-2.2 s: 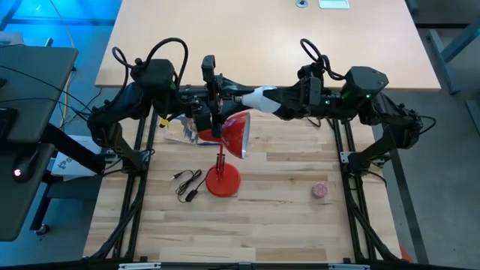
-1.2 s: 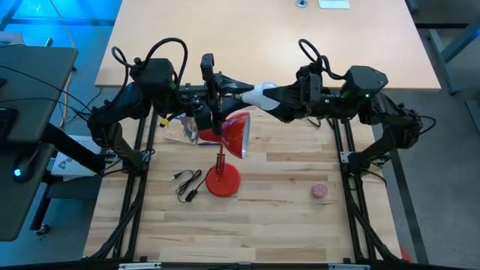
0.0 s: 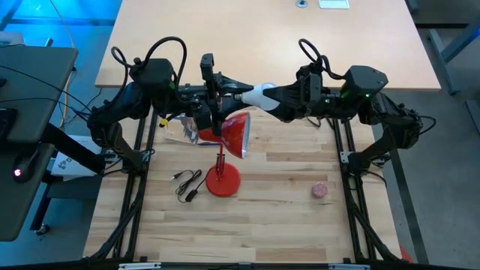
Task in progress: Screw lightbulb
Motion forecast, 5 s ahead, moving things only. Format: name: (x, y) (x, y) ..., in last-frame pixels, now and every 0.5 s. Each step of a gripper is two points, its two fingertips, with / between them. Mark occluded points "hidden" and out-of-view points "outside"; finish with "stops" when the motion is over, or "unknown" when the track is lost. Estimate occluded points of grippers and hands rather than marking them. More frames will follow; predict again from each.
robot's left gripper: (252, 90)/(252, 100) (252, 88)/(252, 99) (252, 88)/(252, 99) (252, 89)/(252, 99) (252, 89)/(252, 99) (250, 90)/(250, 101) (250, 94)/(249, 104) (250, 99)/(249, 109) stops
robot's right gripper: (264, 92)/(258, 104) (264, 92)/(258, 104) (264, 92)/(258, 104) (264, 92)/(258, 104) (264, 92)/(258, 104) (265, 90)/(258, 105) (264, 94)/(258, 110) (263, 100)/(259, 117) (263, 98)/(258, 113) (263, 102)/(258, 117) (262, 103)/(258, 116)

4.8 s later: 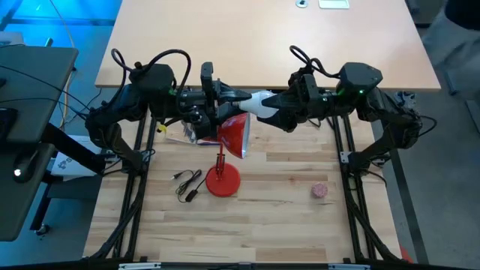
robot's right gripper: (263, 103)/(258, 118) (261, 97)/(258, 111) (261, 96)/(258, 109) (261, 95)/(257, 108) (262, 92)/(258, 106) (262, 93)/(257, 106) (262, 93)/(257, 106) (261, 94)/(257, 106) (262, 93)/(257, 107) (263, 99)/(257, 113) (261, 96)/(257, 113)

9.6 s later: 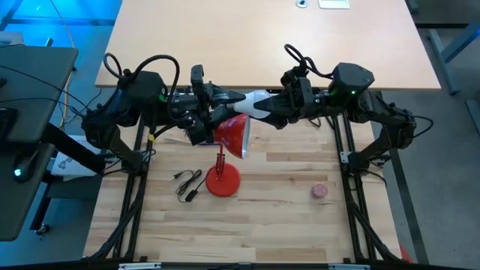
white light bulb: (253, 105) (257, 105) (270, 112) (297, 120) (311, 124) (298, 126) (279, 130) (273, 125) (272, 125) (272, 127) (272, 133)
robot's left gripper: (245, 101)/(245, 110) (242, 94)/(242, 106) (211, 74)/(215, 90) (182, 60)/(188, 76) (183, 80)/(190, 93) (185, 83)/(190, 95) (169, 106)/(170, 115) (181, 129)/(181, 129) (197, 138)/(197, 138) (195, 130)/(195, 130) (200, 133)/(200, 133)
robot's right gripper: (256, 104)/(251, 113) (259, 110)/(253, 115) (274, 124)/(265, 121) (304, 133)/(300, 119) (311, 141)/(312, 124) (296, 142)/(297, 127) (274, 144)/(276, 132) (270, 136)/(272, 126) (270, 134)/(271, 125) (270, 137)/(270, 127) (270, 143)/(270, 132)

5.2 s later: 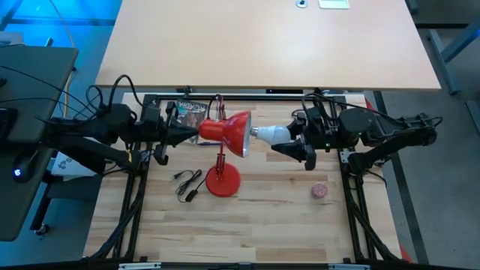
white light bulb: (272, 135) (272, 145) (272, 141) (271, 137) (271, 137) (264, 136) (256, 137) (251, 136) (248, 137) (245, 138) (242, 138)
robot's right gripper: (271, 146)/(271, 135) (273, 156)/(270, 143) (271, 148)/(269, 136) (271, 149)/(269, 136) (272, 149)/(269, 136) (266, 149)/(264, 136) (259, 144)/(258, 129) (250, 149)/(249, 133) (250, 147)/(249, 131) (245, 150)/(244, 134) (243, 150)/(242, 134)

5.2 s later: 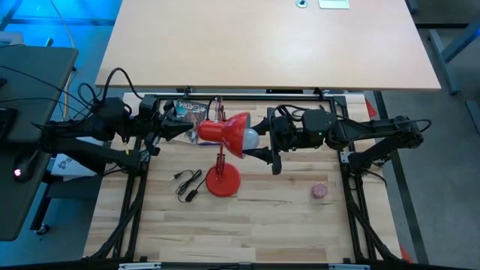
robot's left gripper: (194, 125)/(194, 125) (193, 130)/(193, 130) (191, 130)/(191, 130) (191, 129)/(191, 129) (194, 128)/(194, 128) (192, 127)/(192, 127) (194, 130)/(194, 130) stops

